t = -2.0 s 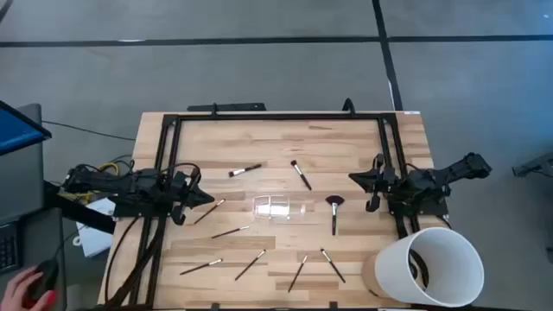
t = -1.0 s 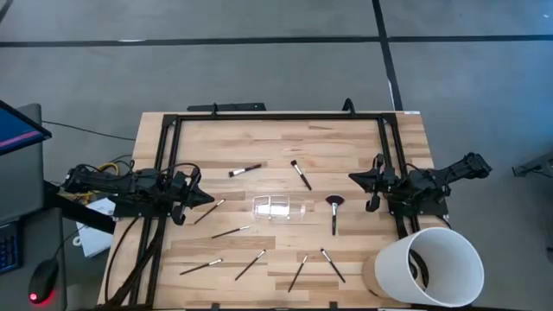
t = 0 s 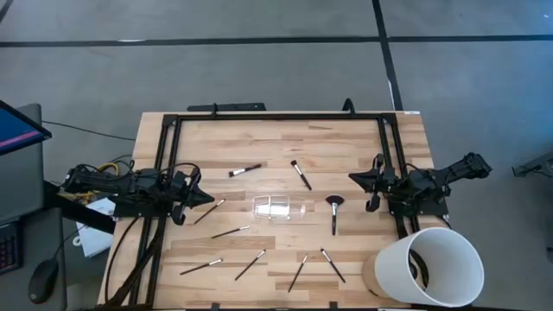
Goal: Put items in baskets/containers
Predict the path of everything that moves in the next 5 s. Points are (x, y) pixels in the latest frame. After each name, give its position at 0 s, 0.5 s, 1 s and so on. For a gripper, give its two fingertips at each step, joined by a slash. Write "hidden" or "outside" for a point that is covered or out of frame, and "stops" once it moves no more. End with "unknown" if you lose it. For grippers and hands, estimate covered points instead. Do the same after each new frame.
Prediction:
robot's left gripper: (214, 200)/(214, 200) (213, 198)/(213, 198) (210, 189)/(210, 189) (220, 182)/(220, 182) (249, 186)/(250, 192) (228, 191)/(230, 196) (212, 206)/(215, 210) stops

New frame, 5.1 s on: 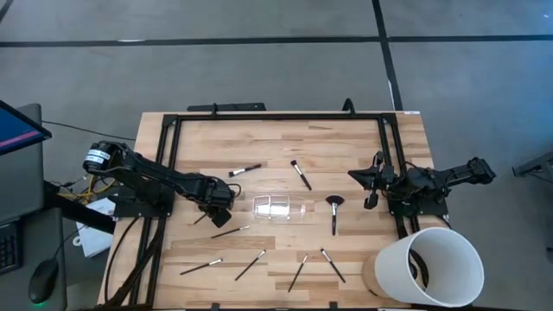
thin black makeup brush: (210, 212) (214, 206) (218, 200) (234, 186) (253, 183) (261, 188) (263, 194) (262, 196) stops
robot's left gripper: (212, 208)/(214, 210) (213, 209)/(213, 209) (217, 203)/(218, 203) (236, 182)/(237, 182) (255, 180)/(255, 180) (265, 187)/(265, 188) (265, 194)/(266, 194) (265, 194)/(265, 195) (259, 195)/(260, 195) stops

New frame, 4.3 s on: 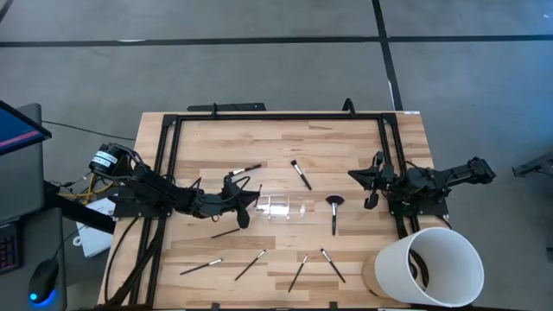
robot's left gripper: (259, 195)/(260, 195) (260, 197)/(260, 198) (260, 196)/(261, 199) (259, 192)/(261, 198) (257, 194)/(259, 199) (257, 191)/(259, 197) (247, 198)/(248, 205) (234, 227)/(236, 233) (234, 225)/(236, 231) (233, 227)/(235, 233) (233, 229)/(234, 235)

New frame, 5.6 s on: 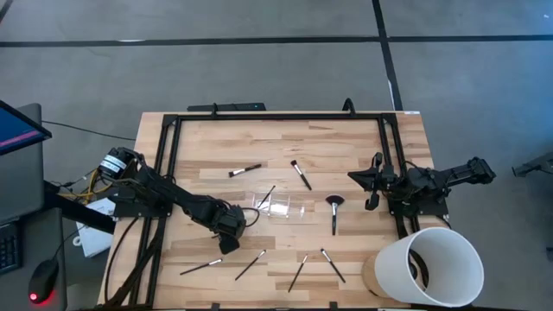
thin black makeup brush: (231, 232) (231, 232) (230, 226) (252, 193) (269, 188) (265, 188) (264, 190) (264, 192) (264, 195) (265, 198) (266, 199)
robot's left gripper: (229, 229)/(231, 234) (230, 231)/(230, 232) (236, 224)/(236, 225) (256, 190)/(256, 190) (270, 188)/(271, 188) (266, 188)/(266, 188) (265, 187)/(265, 188) (266, 192)/(266, 193) (264, 193)/(266, 196) (263, 195)/(265, 198) (262, 181)/(264, 185)

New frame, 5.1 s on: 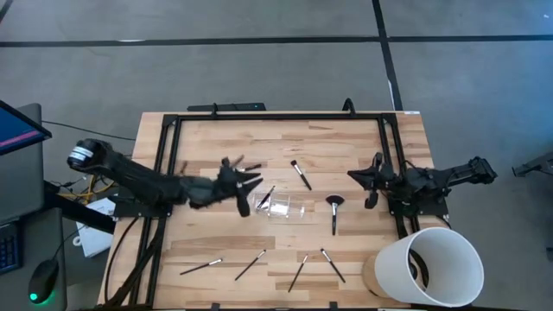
black fan makeup brush: (334, 214) (334, 214) (334, 214) (334, 214) (334, 214) (335, 214) (336, 214) (333, 210) (325, 200) (300, 192) (293, 192)
robot's left gripper: (261, 174)/(263, 179) (257, 151)/(257, 156) (240, 143)/(240, 148) (238, 145)/(237, 150) (223, 162)/(222, 167) (223, 179)/(221, 184) (221, 189)/(219, 194) (221, 189)/(219, 194) (222, 192)/(220, 197) (221, 196)/(219, 201) (219, 201)/(216, 206)
robot's right gripper: (347, 172)/(347, 172) (336, 164)/(338, 161) (323, 170)/(325, 168) (319, 189)/(324, 185) (326, 204)/(335, 201) (331, 214)/(338, 212) (333, 214)/(340, 212) (336, 213)/(338, 212) (326, 196)/(329, 195) (293, 188)/(296, 186) (290, 191)/(293, 189)

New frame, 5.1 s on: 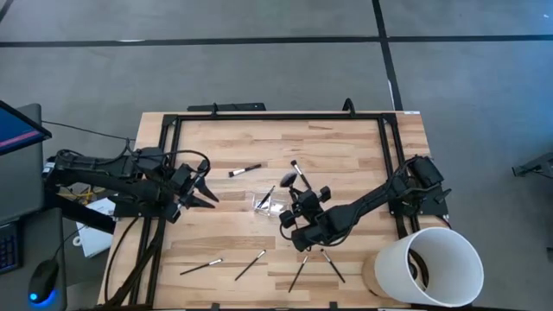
robot's right gripper: (290, 191)/(293, 190) (292, 192)/(294, 190) (291, 196)/(293, 194) (291, 199)/(293, 197) (290, 198)/(295, 195) (290, 198)/(295, 194) (297, 198)/(302, 194) (302, 198)/(307, 194) (300, 202)/(305, 198) (300, 200)/(305, 196) (302, 181)/(308, 176)

